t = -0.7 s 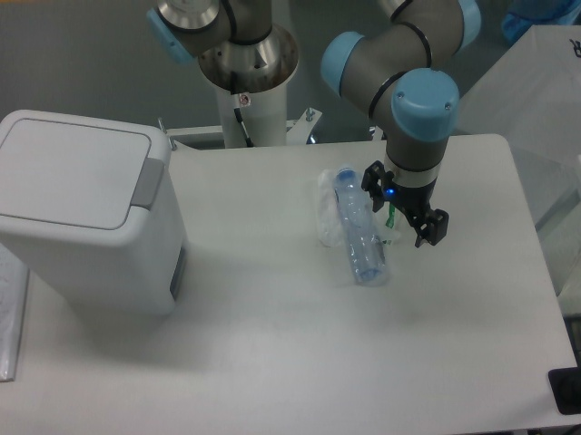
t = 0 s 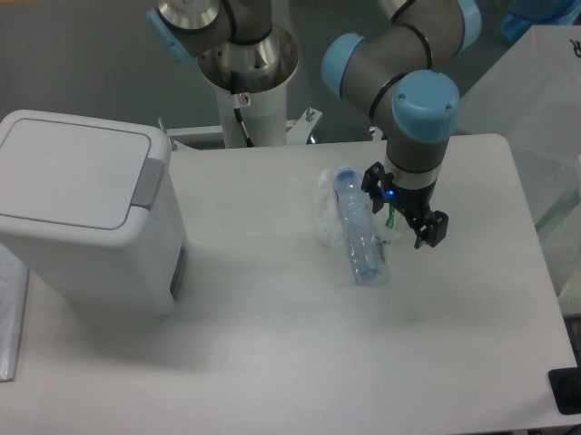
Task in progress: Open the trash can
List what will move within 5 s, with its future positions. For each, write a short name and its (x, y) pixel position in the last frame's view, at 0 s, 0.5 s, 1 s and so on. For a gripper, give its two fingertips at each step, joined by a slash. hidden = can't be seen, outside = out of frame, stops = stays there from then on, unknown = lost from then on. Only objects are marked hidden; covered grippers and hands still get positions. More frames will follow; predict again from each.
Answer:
black two-finger gripper: (376, 210)/(418, 247) (352, 234)/(405, 264) (329, 258)/(393, 280) (283, 262)/(352, 282) (244, 233)/(312, 254) (204, 203)/(273, 226) (167, 183)/(236, 207) (142, 181)/(210, 207) (140, 185)/(207, 210) (143, 188)/(209, 213) (146, 190)/(212, 214)

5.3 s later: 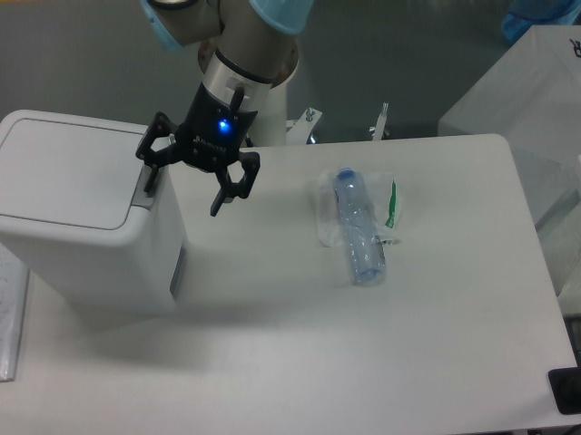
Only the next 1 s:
white trash can lid: (71, 172) (19, 146) (7, 140)

